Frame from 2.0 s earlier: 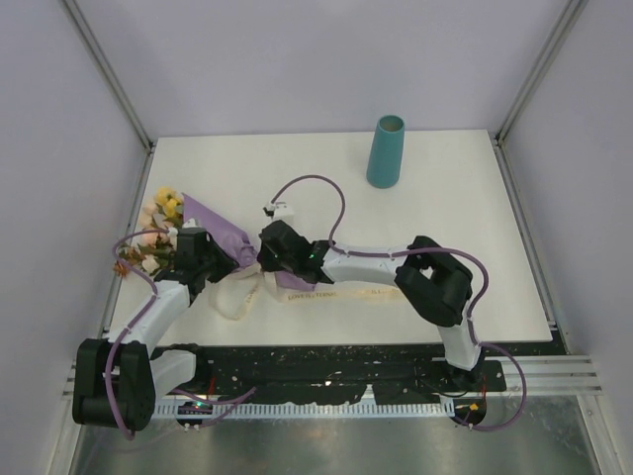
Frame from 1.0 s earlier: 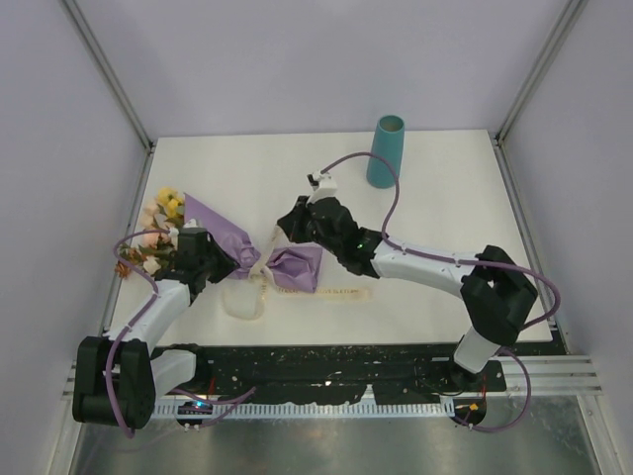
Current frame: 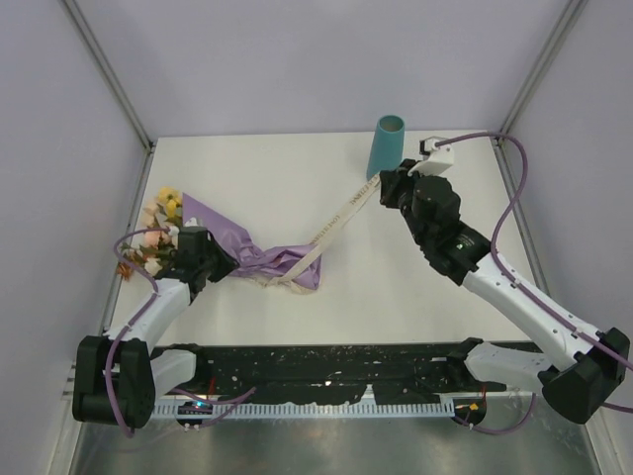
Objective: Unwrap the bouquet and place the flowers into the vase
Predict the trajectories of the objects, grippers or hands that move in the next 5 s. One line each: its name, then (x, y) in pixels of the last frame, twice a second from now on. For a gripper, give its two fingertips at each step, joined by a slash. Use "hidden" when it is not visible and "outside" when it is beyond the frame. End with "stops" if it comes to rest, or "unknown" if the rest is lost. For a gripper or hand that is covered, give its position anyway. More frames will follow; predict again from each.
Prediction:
cream ribbon: (311, 255) (340, 258) (448, 217) (452, 242) (455, 238) stops
purple and pink wrapping paper: (244, 250) (244, 250) (244, 251) (259, 253) (264, 248) (269, 243) stops
yellow flower stem: (208, 235) (207, 235) (207, 236) (219, 233) (223, 230) (226, 228) (230, 226) stops
peach flower stems: (184, 251) (183, 251) (183, 251) (194, 247) (198, 246) (202, 246) (205, 246) stops
robot's left gripper: (235, 264)/(236, 263) (234, 264)/(235, 264) (233, 265)/(234, 264) (246, 258)/(247, 257) (250, 253)/(256, 251) (233, 244)/(253, 238) (220, 259)/(240, 252) (211, 251)/(231, 241) (209, 245)/(230, 237) stops
robot's right gripper: (384, 172)/(384, 172) (431, 161)/(431, 161) (505, 128)/(505, 128) (460, 176)/(460, 176) (439, 220)/(458, 228) (373, 209)/(397, 206) (317, 236)/(334, 225) (300, 257)/(310, 245) (288, 324)/(292, 305) (302, 290)/(312, 275) (324, 226)/(334, 222)

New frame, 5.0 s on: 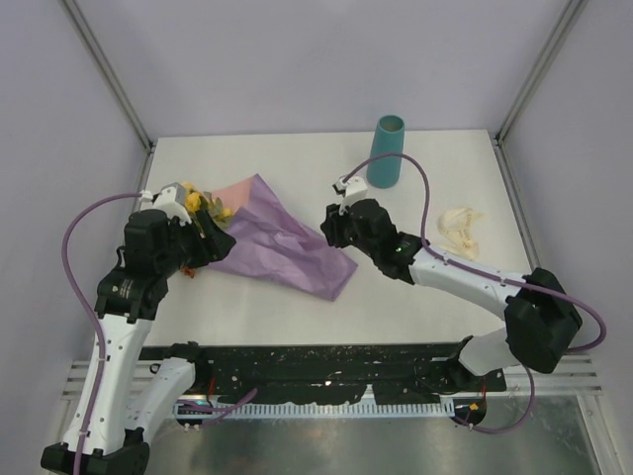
purple and pink wrapping paper: (273, 241) (272, 252) (271, 263) (271, 265) (272, 265) (276, 263) (280, 253) (284, 247) (285, 246) (280, 252) (277, 251)
robot's left gripper: (212, 244)/(233, 239) (210, 242)/(231, 237) (223, 269)/(241, 262) (230, 284)/(245, 275) (226, 294)/(241, 283) (221, 295)/(236, 285) (217, 282)/(232, 273) (213, 280)/(228, 271) (213, 275)/(227, 266) (236, 280)/(250, 272) (234, 292)/(249, 283)
robot's right gripper: (322, 227)/(332, 223) (278, 292)/(283, 283) (288, 306)/(299, 291) (297, 279)/(312, 254) (309, 269)/(318, 252) (321, 224)/(324, 222) (326, 195)/(335, 192) (327, 186)/(343, 182) (327, 176)/(346, 170) (294, 228)/(319, 216) (295, 257)/(314, 247)

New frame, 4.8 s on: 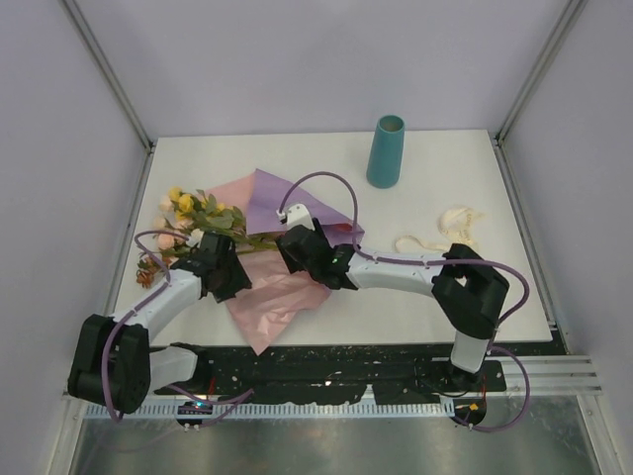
cream ribbon: (457, 236) (457, 236) (457, 236) (457, 236) (457, 236) (457, 236) (455, 237) (456, 230) (457, 217) (462, 206) (463, 201)
purple and pink wrapping paper: (277, 251) (277, 251) (292, 240) (306, 237) (307, 240) (307, 241) (310, 244) stops
robot's left gripper: (234, 293)/(249, 284) (230, 291)/(247, 281) (226, 289)/(244, 280) (226, 289)/(244, 280) (224, 285)/(242, 275) (238, 269)/(255, 260) (250, 278)/(267, 272) (240, 280)/(259, 273) (233, 269)/(252, 261) (228, 264)/(247, 256) (225, 250)/(245, 243)
robot's right gripper: (293, 253)/(313, 243) (316, 247)/(319, 246) (362, 248)/(363, 248) (384, 273)/(394, 274) (382, 266)/(401, 270) (418, 226)/(439, 235) (447, 239)/(463, 255) (452, 237)/(463, 253) (453, 205)/(461, 218) (464, 155)/(471, 167) (465, 215)/(474, 231)

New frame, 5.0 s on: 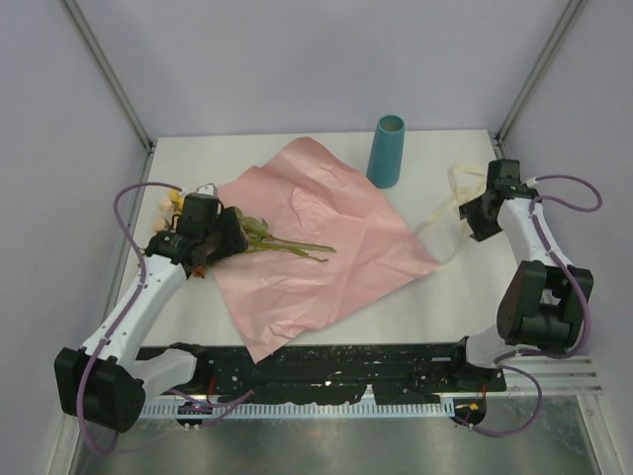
robot's left gripper: (226, 250)/(246, 243) (216, 253)/(238, 249) (207, 253)/(230, 250) (202, 252)/(225, 249) (204, 255)/(227, 251) (240, 242)/(258, 235) (262, 208)/(278, 200) (217, 230)/(241, 224) (194, 252)/(221, 247) (188, 252)/(214, 246) (187, 252)/(213, 246)
robot's right gripper: (464, 220)/(473, 236) (450, 249)/(457, 261) (463, 208)/(464, 208) (460, 152)/(468, 165) (429, 166)/(446, 179) (363, 217)/(376, 221) (353, 207)/(365, 211) (316, 173)/(328, 178) (308, 180)/(322, 182) (268, 216)/(278, 208) (269, 237)/(278, 228)

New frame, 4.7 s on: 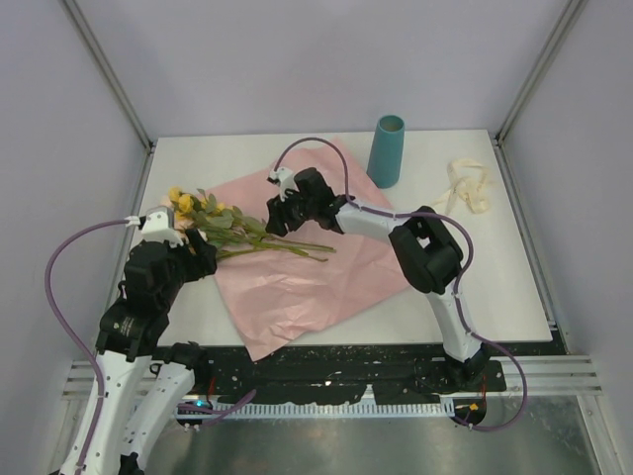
yellow flower stem: (229, 224) (229, 224) (228, 216) (226, 203) (224, 173) (274, 98) (333, 50) (366, 46) (381, 52) (354, 73) (344, 80)
robot's right gripper: (267, 231)/(277, 221) (268, 240)/(276, 232) (267, 242)/(273, 237) (267, 235)/(268, 234) (263, 217)/(265, 216) (284, 136)/(286, 134) (366, 66)/(368, 65) (373, 63)/(375, 62) (374, 78)/(376, 77) (372, 104)/(378, 102) (377, 106)/(389, 101)

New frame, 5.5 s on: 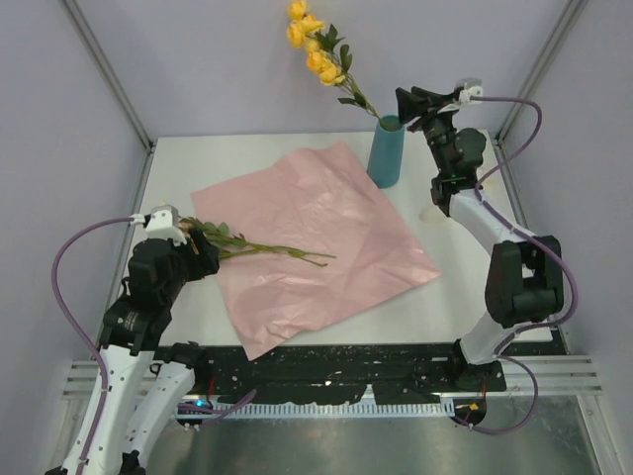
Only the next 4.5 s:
yellow flower stem: (345, 81) (345, 81) (346, 81) (361, 75) (374, 72) (376, 79) stops
robot's left gripper: (191, 252)/(216, 247) (191, 252)/(216, 247) (190, 252)/(215, 247) (191, 252)/(216, 247) (191, 252)/(216, 247) (191, 252)/(216, 247) (190, 252)/(215, 246) (178, 252)/(204, 245) stops
robot's right gripper: (397, 90)/(411, 88) (364, 115)/(389, 105) (352, 112)/(376, 97) (366, 99)/(369, 97) (387, 108)/(389, 107) (382, 114)/(400, 110) (385, 111)/(405, 106) (310, 208)/(324, 200) (275, 248)/(284, 238) (274, 252)/(280, 245)

